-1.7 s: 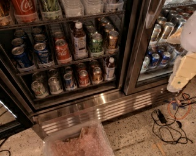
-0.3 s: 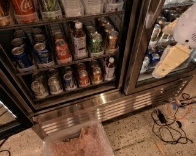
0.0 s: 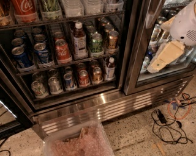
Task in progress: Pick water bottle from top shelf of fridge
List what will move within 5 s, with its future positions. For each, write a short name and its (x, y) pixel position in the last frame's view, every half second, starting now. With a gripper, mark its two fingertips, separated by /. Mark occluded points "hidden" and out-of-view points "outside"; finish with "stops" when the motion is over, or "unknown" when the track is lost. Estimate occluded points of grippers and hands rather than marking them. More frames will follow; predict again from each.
robot gripper with yellow fingers: (150, 71)/(161, 27) (144, 60)/(158, 18) (140, 55)/(157, 14) (136, 51)/(154, 12) (125, 47)/(145, 11) (113, 39)/(135, 4) (106, 34)/(128, 1) (101, 32)/(124, 1) (96, 33)/(121, 2) (87, 31)/(114, 3) (79, 28)/(108, 2)

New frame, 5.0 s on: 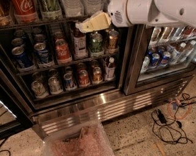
robot gripper with yellow fingers: (79, 28)/(108, 2) (76, 28)/(104, 3) (71, 29)/(98, 5) (65, 30)/(93, 6) (57, 29)/(85, 5) (56, 28)/(83, 5) (51, 26)/(79, 3) (47, 23)/(75, 1) (47, 22)/(75, 1) (48, 21)/(76, 1) (49, 19)/(77, 1)

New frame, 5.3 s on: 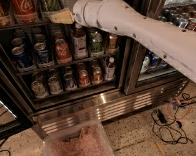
robot gripper with yellow fingers: (50, 17)/(78, 1) (50, 12)/(79, 0) (52, 7)/(81, 0) (55, 4)/(82, 0) (58, 3)/(83, 0) (58, 2)/(83, 0) (58, 2)/(82, 0) (60, 1)/(80, 0) (60, 1)/(79, 0) (60, 0)/(78, 0) (59, 0)/(77, 0)

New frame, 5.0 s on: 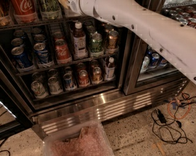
clear plastic water bottle: hidden hidden hidden (65, 2) (67, 4) (69, 6) (70, 7) (72, 7) (73, 8) (75, 10) (76, 12)
robot gripper with yellow fingers: (59, 0)/(77, 0) (58, 0)/(76, 0) (55, 0)/(73, 0) (52, 2)/(71, 0) (54, 5)/(73, 0) (57, 7)/(76, 1) (60, 8)/(78, 2) (63, 8)/(81, 2) (64, 10)/(83, 3) (66, 13)/(85, 4) (67, 15)/(87, 5)

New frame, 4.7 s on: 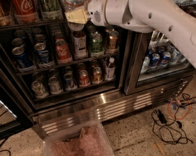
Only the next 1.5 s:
clear plastic water bottle: (75, 11) (77, 12) (77, 13) (78, 13)
robot gripper with yellow fingers: (66, 14)/(85, 4) (68, 16)/(87, 5) (69, 17)/(88, 6) (70, 18)/(89, 6)

